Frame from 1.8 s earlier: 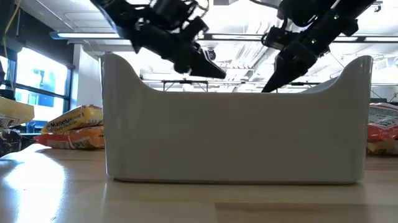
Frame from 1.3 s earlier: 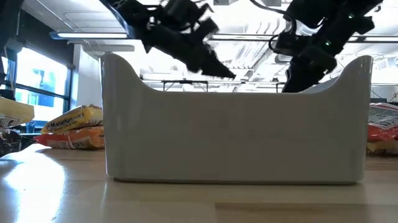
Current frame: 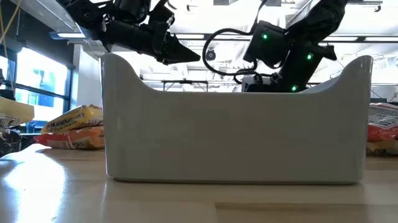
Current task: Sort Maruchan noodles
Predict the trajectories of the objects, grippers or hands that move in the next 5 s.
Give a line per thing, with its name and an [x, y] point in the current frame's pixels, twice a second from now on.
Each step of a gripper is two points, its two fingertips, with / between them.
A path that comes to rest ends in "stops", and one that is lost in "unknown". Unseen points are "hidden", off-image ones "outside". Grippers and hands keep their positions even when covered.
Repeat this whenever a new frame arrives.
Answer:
red and orange noodle packet: hidden hidden [261, 85] [248, 66] [241, 62] [235, 61] [222, 60] [203, 69] [212, 48] [217, 36] [212, 36]
robot's left gripper: [201, 58]/[201, 58] [201, 58]/[201, 58] [210, 49]/[209, 48] [218, 55]/[217, 58] [218, 57]/[216, 60] [222, 48]/[220, 49] [216, 52]/[212, 54] [194, 66]/[193, 66] [195, 45]/[195, 46] [203, 28]/[203, 29] [200, 28]/[200, 28]
robot's right gripper: [260, 140]/[260, 140] [267, 104]/[267, 104] [255, 67]/[255, 67] [246, 46]/[246, 46] [242, 36]/[242, 36] [234, 38]/[234, 38] [221, 34]/[221, 34] [224, 39]/[224, 40] [233, 42]/[224, 55] [218, 26]/[201, 48] [214, 31]/[202, 43]

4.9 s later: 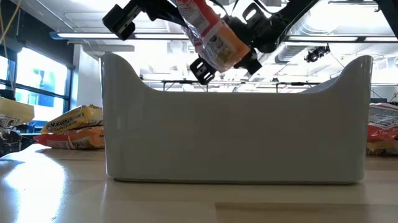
red and orange noodle packet: [213, 35] [209, 37] [198, 37] [192, 49] [189, 58] [185, 64] [183, 68] [178, 73] [172, 79] [167, 86] [168, 94]
robot's left gripper: [200, 28]/[199, 29] [201, 29]/[200, 30] [189, 27]/[186, 31] [180, 37]/[177, 40] [154, 50]/[151, 52] [168, 35]/[171, 25] [171, 64]/[177, 49] [174, 56]/[175, 56] [168, 57]/[168, 57] [168, 76]/[168, 76] [167, 77]/[167, 77]
robot's right gripper: [216, 28]/[202, 44] [210, 38]/[206, 41] [205, 41]/[205, 41] [204, 49]/[204, 49] [203, 52]/[203, 52] [199, 59]/[199, 59] [198, 60]/[198, 60] [195, 60]/[194, 60] [225, 54]/[223, 58] [238, 76]/[237, 76] [217, 84]/[217, 84]

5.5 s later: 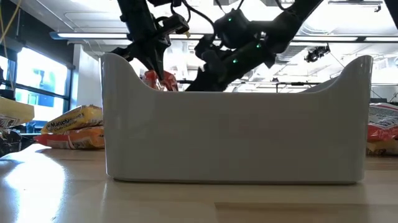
red and orange noodle packet: [163, 98] [163, 99] [164, 104] [165, 110] [165, 110] [164, 111] [165, 113] stops
robot's left gripper: [161, 80]/[161, 80] [161, 80]/[161, 80] [160, 80]/[162, 79] [163, 77]/[166, 75] [163, 69]/[163, 69] [158, 76]/[158, 76] [165, 73]/[165, 73] [178, 48]/[178, 48] [141, 69]/[141, 69] [91, 113]/[95, 110] [89, 128]/[98, 123]
robot's right gripper: [181, 99]/[181, 99] [179, 99]/[179, 99] [179, 101]/[179, 101] [180, 112]/[180, 112] [181, 95]/[181, 95] [177, 106]/[177, 106] [181, 94]/[181, 94] [207, 97]/[207, 97] [230, 75]/[230, 75] [233, 82]/[233, 82] [233, 81]/[233, 81]

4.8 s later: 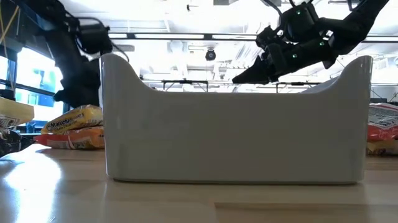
yellow creamy chicken noodle packet: [80, 120] [82, 116] [83, 116] [83, 118] [83, 120] [80, 122] [80, 120] [79, 110] [105, 69] [136, 26] [129, 35]
robot's left gripper: [90, 120]/[97, 115] [92, 133]/[99, 128] [110, 113]/[111, 113] [108, 88]/[108, 82] [83, 108]/[83, 104] [89, 118]/[88, 119] [85, 114]/[85, 114] [89, 93]/[89, 93] [105, 46]/[105, 46] outside outside
robot's right gripper: [233, 82]/[233, 82] [233, 82]/[233, 82] [233, 82]/[233, 82] [234, 84]/[234, 84] [234, 84]/[234, 84] [234, 84]/[234, 84] [234, 84]/[234, 84] [233, 84]/[234, 85] [233, 63]/[229, 69] [233, 16]/[222, 31] outside/[191, 11]

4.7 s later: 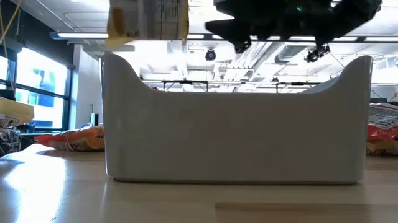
yellow creamy chicken noodle packet: [148, 11] [116, 52] [83, 94] [70, 110] [70, 110] [71, 110] [74, 108] [81, 74] [112, 40] [160, 19] [165, 12]
robot's left gripper: outside outside [114, 36]/[113, 34] [98, 52]/[86, 40] [107, 58]/[80, 65] [116, 78]/[92, 87] [103, 85]/[94, 88] [90, 65]/[90, 65] [112, 25]/[112, 25] outside outside
robot's right gripper: [216, 9]/[206, 26] [195, 1]/[187, 20] [214, 48]/[209, 59] [220, 63]/[215, 70] [226, 72]/[220, 78] [228, 76]/[222, 81] [229, 77]/[223, 82] [239, 61]/[231, 67] [230, 30]/[225, 43] [193, 3]/[198, 29] [185, 2]/[191, 28]

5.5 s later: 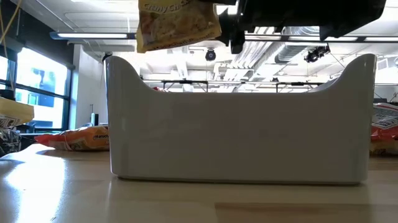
yellow creamy chicken noodle packet: [177, 11] [182, 9] [187, 11] [192, 14] [196, 17] [196, 13] [195, 12] [197, 14] [183, 22] [169, 44] [161, 58]
white plastic bin: [240, 133] [240, 133] [240, 133] [240, 133] [240, 133] [240, 133] [240, 133] [240, 133] [240, 133] [237, 132] [220, 132]
robot's left gripper: outside outside outside [171, 7]/outside [171, 9]/outside outside [188, 10]/outside outside outside [177, 29]/[178, 29] [162, 50]/[163, 50]
robot's right gripper: outside/[188, 21] [187, 2]/[187, 10] [198, 18]/[195, 25] [201, 18]/[197, 25] [204, 21]/[199, 29] [204, 18]/[199, 25] [203, 12]/[198, 20] [210, 12]/[201, 26] [290, 49]/[281, 56] [330, 116]/[328, 117] [310, 101]/[310, 101]

